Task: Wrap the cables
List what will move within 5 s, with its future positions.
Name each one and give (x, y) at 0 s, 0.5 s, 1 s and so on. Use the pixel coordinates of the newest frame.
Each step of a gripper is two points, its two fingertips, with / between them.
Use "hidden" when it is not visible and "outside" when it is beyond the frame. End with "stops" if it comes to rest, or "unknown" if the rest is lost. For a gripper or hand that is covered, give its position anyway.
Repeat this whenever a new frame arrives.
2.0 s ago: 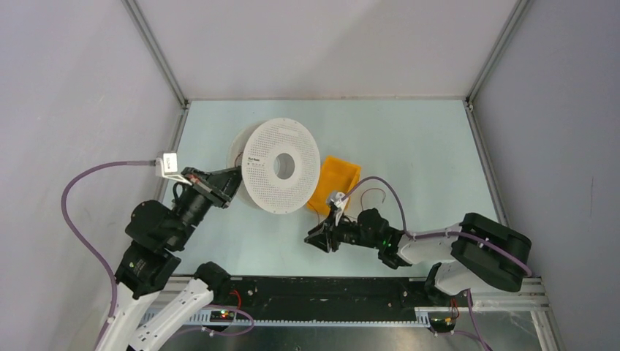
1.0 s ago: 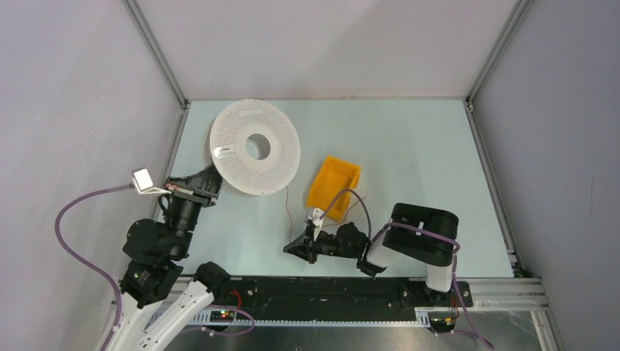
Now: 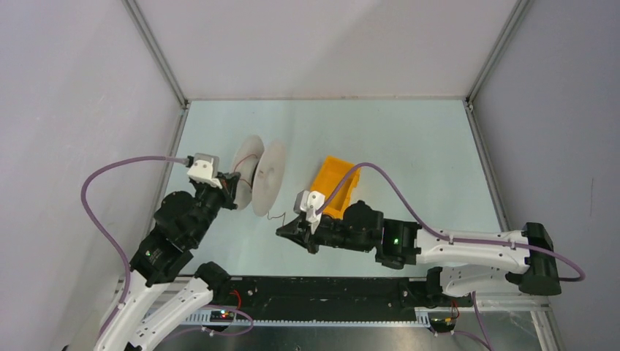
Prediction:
white perforated spool: (260, 175) (271, 202) (276, 213) (280, 213) (289, 207) (295, 200) (288, 185) (276, 165) (262, 155) (250, 158) (260, 179)
thin red cable: (270, 204) (283, 202) (297, 195) (306, 195) (306, 197) (303, 203) (304, 201) (295, 188) (287, 183) (271, 184) (268, 204)
robot's left gripper: (239, 172)/(239, 172) (254, 193)/(254, 193) (262, 202)/(262, 202) (261, 202)/(261, 202) (266, 198)/(266, 198) (264, 187)/(264, 187) (255, 176)/(255, 176) (247, 164)/(247, 164) (228, 159)/(228, 159) (231, 162)/(231, 162) (241, 175)/(241, 175)
robot's right gripper: (277, 231)/(277, 231) (275, 218)/(275, 218) (295, 182)/(295, 182) (328, 183)/(328, 183) (336, 195)/(336, 195) (327, 206)/(329, 200) (316, 221)/(317, 216) (307, 237)/(308, 234) (299, 246)/(299, 246) (271, 240)/(271, 240) (259, 240)/(259, 240)

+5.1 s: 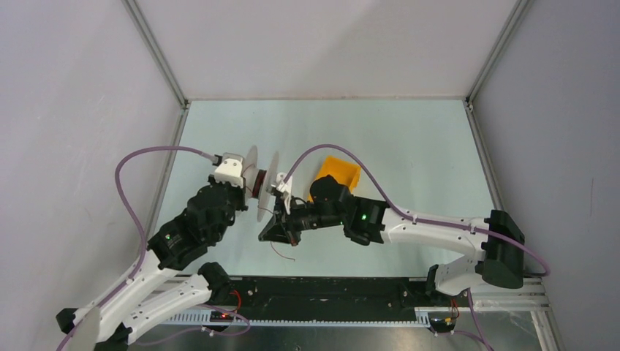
white perforated spool: (262, 182) (267, 201) (273, 217) (277, 220) (278, 217) (284, 213) (292, 216) (299, 225) (303, 228) (309, 211) (313, 170)
thin red cable: (267, 208) (277, 203) (289, 207) (290, 210) (289, 205) (290, 204) (294, 206) (299, 215) (303, 219) (307, 210) (310, 183)
robot's left gripper: (242, 178)/(242, 178) (252, 195)/(252, 195) (258, 206)/(258, 206) (262, 210)/(262, 210) (262, 204)/(262, 204) (265, 199)/(265, 199) (270, 201)/(270, 201) (275, 210)/(275, 210) (280, 210)/(280, 210) (282, 195)/(282, 195) (280, 161)/(280, 161)
robot's right gripper: (259, 236)/(259, 236) (276, 210)/(277, 209) (298, 195)/(299, 195) (313, 202)/(313, 201) (336, 212)/(341, 203) (334, 218)/(340, 208) (327, 218)/(332, 204) (326, 224)/(328, 207) (328, 234)/(326, 217) (329, 229)/(329, 229) (329, 193)/(329, 193)

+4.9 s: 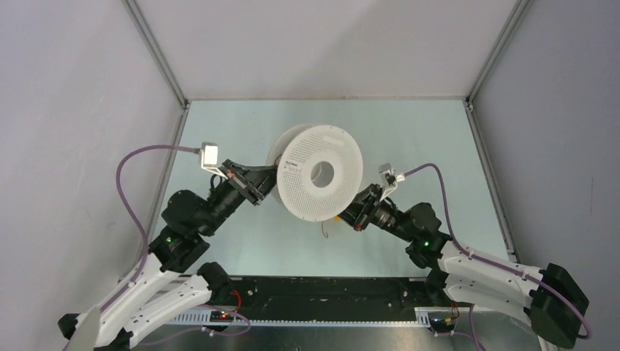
white perforated spool: (315, 173) (304, 157) (293, 141) (293, 138) (299, 139) stops
thin red cable: (311, 185) (304, 171) (297, 157) (297, 154) (301, 155) (302, 152) stops
robot's left gripper: (284, 165)/(284, 165) (271, 151)/(271, 151) (266, 150)/(266, 150) (264, 150)/(264, 150) (270, 151)/(270, 151) (279, 147)/(279, 147) (276, 146)/(276, 146) (276, 148)/(276, 148) stops
robot's right gripper: (327, 203)/(327, 203) (327, 169)/(327, 169) (324, 160)/(324, 160) (318, 167)/(318, 167) (313, 168)/(313, 168) (317, 152)/(317, 152) (317, 143)/(317, 143) (316, 142)/(316, 142) (313, 144)/(314, 145) (316, 151)/(318, 152) (319, 151)/(323, 153)

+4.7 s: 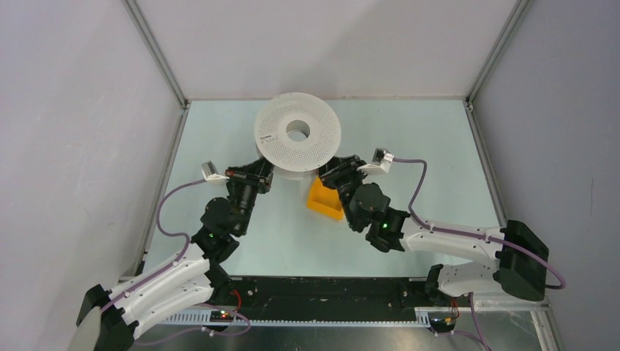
robot's right gripper: (318, 151)/(321, 152) (322, 154)/(327, 155) (334, 162)/(340, 160) (328, 178)/(335, 170) (319, 178)/(319, 178) (300, 175)/(300, 175) (298, 162)/(298, 162) (290, 164)/(290, 164) (287, 165)/(287, 165) (281, 162)/(283, 161) (283, 157)/(284, 157)

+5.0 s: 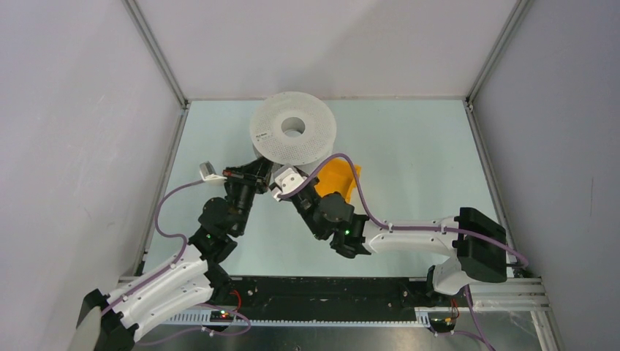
thin red cable: (292, 149) (290, 149) (291, 149) (297, 152) (299, 154) (301, 155) (303, 156) (305, 157) (304, 157) (300, 151) (295, 145)
robot's right gripper: (284, 157)/(284, 156) (283, 161)/(290, 156) (295, 172)/(305, 163) (324, 185)/(331, 176) (328, 186)/(334, 179) (327, 173)/(335, 165) (337, 163)/(350, 160) (329, 164)/(340, 164) (324, 164)/(331, 165) (316, 154)/(322, 156) (312, 147)/(317, 149)

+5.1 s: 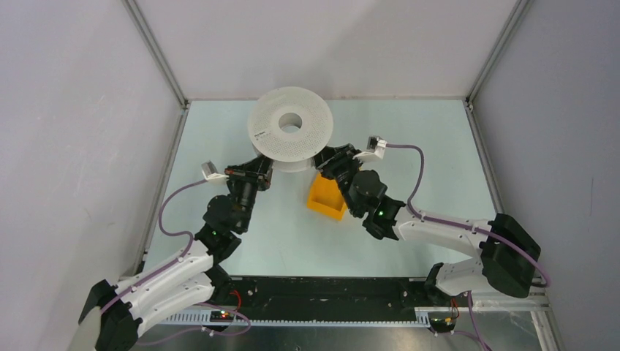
white perforated spool: (290, 129) (284, 124) (285, 124) (288, 126) (294, 130) (296, 135) stops
thin red cable: (294, 143) (289, 138) (290, 139) (293, 143) (301, 155) (310, 159) stops
robot's right gripper: (312, 144)/(316, 147) (307, 135)/(312, 137) (304, 138)/(315, 140) (305, 149)/(320, 148) (311, 159)/(327, 156) (337, 169)/(351, 162) (330, 187)/(345, 179) (349, 182)/(363, 167) (339, 188)/(348, 173) (341, 179)/(341, 179) (339, 182)/(343, 176)

